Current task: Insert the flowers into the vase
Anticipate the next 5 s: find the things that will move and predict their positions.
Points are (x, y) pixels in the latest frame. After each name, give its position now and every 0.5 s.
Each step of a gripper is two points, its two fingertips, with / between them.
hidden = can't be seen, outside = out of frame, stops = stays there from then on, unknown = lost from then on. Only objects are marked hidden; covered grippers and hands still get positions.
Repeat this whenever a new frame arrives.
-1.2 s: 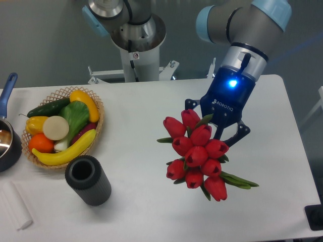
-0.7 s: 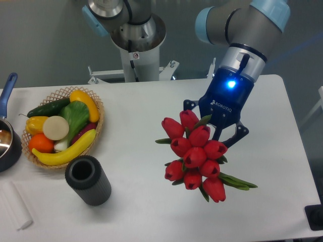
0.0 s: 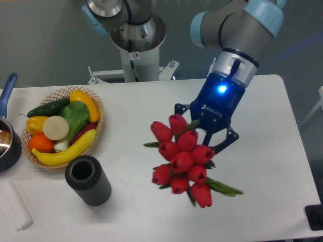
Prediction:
red tulip bouquet: (185, 161) (143, 163) (107, 147) (82, 130) (70, 125) (65, 132) (65, 141) (66, 150) (69, 157) (73, 165) (74, 170)
gripper: (196, 165)/(181, 157) (153, 177)/(139, 165) (115, 159)/(104, 145) (82, 147)/(74, 132) (71, 140)/(65, 124) (68, 152)/(63, 137) (63, 154)/(57, 138) (68, 162)/(62, 148) (76, 177)/(70, 163) (79, 177)/(73, 163) (87, 186)/(76, 160)

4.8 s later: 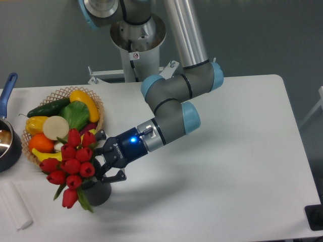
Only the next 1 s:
gripper: (83, 181)/(75, 164) (91, 187)/(78, 156) (102, 182)/(86, 154)

